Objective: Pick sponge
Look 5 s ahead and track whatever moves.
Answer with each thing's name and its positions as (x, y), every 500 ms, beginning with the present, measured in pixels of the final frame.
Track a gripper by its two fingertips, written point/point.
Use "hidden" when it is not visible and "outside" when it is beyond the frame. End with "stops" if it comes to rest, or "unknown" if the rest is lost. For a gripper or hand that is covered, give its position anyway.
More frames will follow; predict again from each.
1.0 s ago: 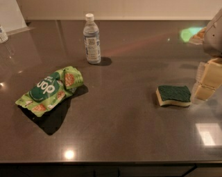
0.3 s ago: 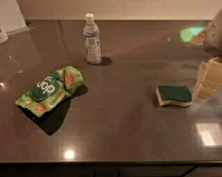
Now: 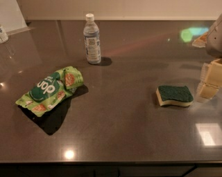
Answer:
green and yellow sponge: (174, 96) (174, 96) (174, 96) (174, 96) (174, 96) (174, 96) (172, 95) (169, 90) (166, 75) (161, 61) (156, 43)
robot gripper: (193, 44)/(200, 100) (191, 51)/(202, 103) (189, 59)/(199, 108) (185, 68)/(195, 116) (181, 75)/(189, 119) (177, 80)/(183, 119) (174, 85)/(178, 112) (172, 83)/(175, 101) (170, 69)/(173, 87) (166, 53)/(169, 72) (161, 35)/(164, 54)

